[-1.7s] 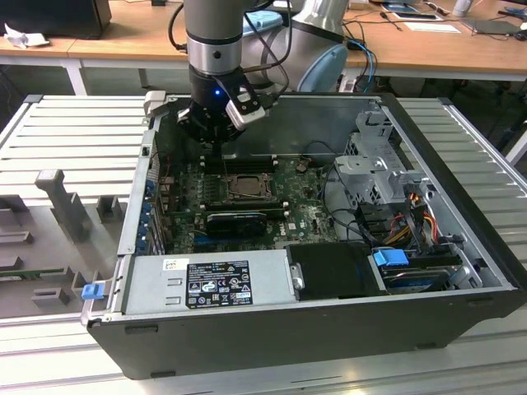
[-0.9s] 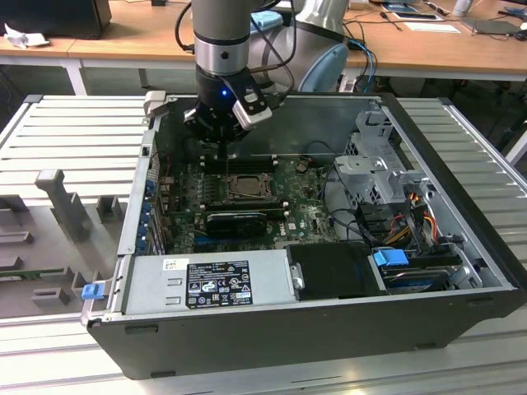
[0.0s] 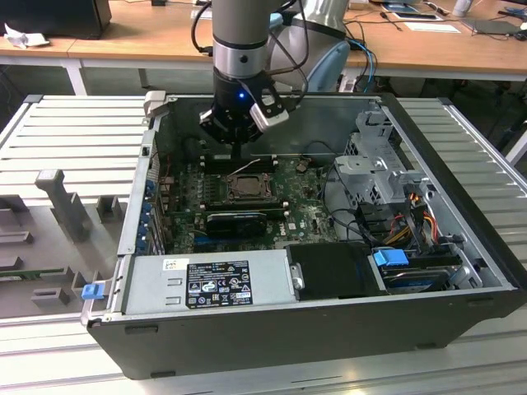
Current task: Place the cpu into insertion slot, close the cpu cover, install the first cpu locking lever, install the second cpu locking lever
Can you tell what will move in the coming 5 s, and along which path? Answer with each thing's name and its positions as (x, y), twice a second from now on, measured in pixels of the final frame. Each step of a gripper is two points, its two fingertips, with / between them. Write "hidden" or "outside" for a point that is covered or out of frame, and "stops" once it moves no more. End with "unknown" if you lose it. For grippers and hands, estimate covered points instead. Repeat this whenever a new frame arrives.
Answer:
gripper: (236, 158)/(236, 158) (238, 161)/(238, 161) (243, 163)/(243, 163) (245, 163)/(245, 163) (247, 164)/(247, 164) (251, 164)/(250, 164) (253, 166)/(252, 166) (254, 167)/(254, 167) (255, 169)/(255, 169) stops

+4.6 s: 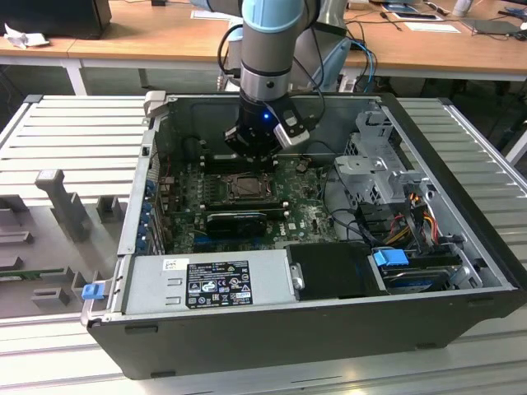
gripper: (256, 171)/(255, 171) (256, 172)/(256, 172) (256, 174)/(256, 174) (256, 169)/(256, 169) (253, 164)/(253, 164) (248, 162)/(247, 162) (248, 161)/(248, 161) (251, 162)/(251, 162) (253, 165)/(253, 165) (255, 167)/(254, 167) (256, 169)/(256, 169)

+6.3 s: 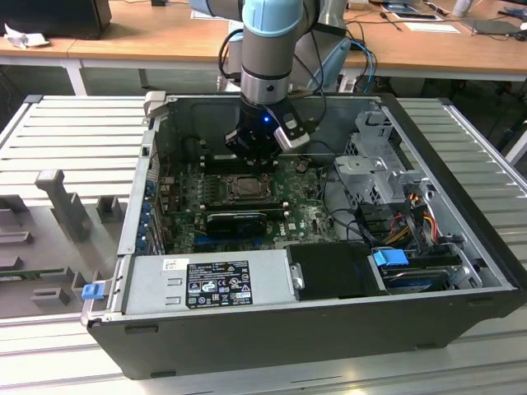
gripper: (256, 174)/(256, 174) (256, 174)/(256, 174) (256, 171)/(256, 171) (257, 170)/(256, 170) (257, 171)/(256, 171) (257, 171)/(257, 171) (257, 171)/(257, 171) (258, 164)/(257, 164) (258, 162)/(258, 162) (258, 165)/(258, 165) (259, 168)/(258, 168)

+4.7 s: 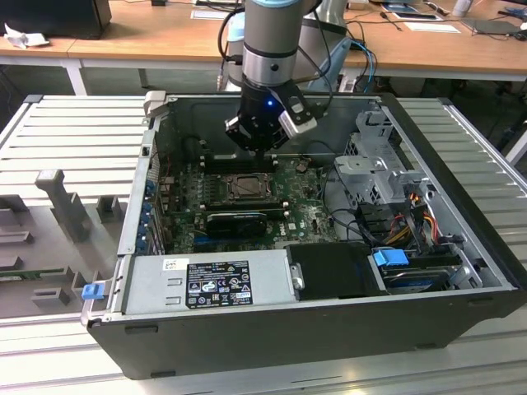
gripper: (259, 166)/(258, 166) (259, 169)/(258, 169) (259, 168)/(259, 168) (260, 173)/(260, 174) (260, 182)/(260, 182) (261, 190)/(261, 190) (258, 190)/(257, 190) (253, 192)/(252, 192) (243, 193)/(242, 193) (239, 197)/(239, 197) (234, 200)/(234, 200)

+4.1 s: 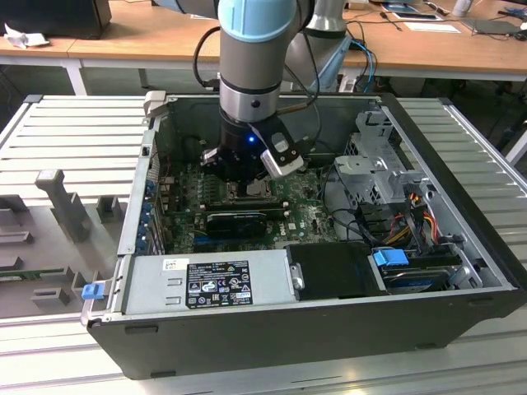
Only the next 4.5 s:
gripper: (241, 194)/(241, 194) (239, 199)/(238, 199) (234, 200)/(233, 200) (230, 201)/(230, 201) (228, 202)/(227, 202) (228, 202)/(227, 202) (227, 201)/(227, 201) (227, 202)/(226, 202) (227, 199)/(226, 199) (227, 192)/(226, 192)

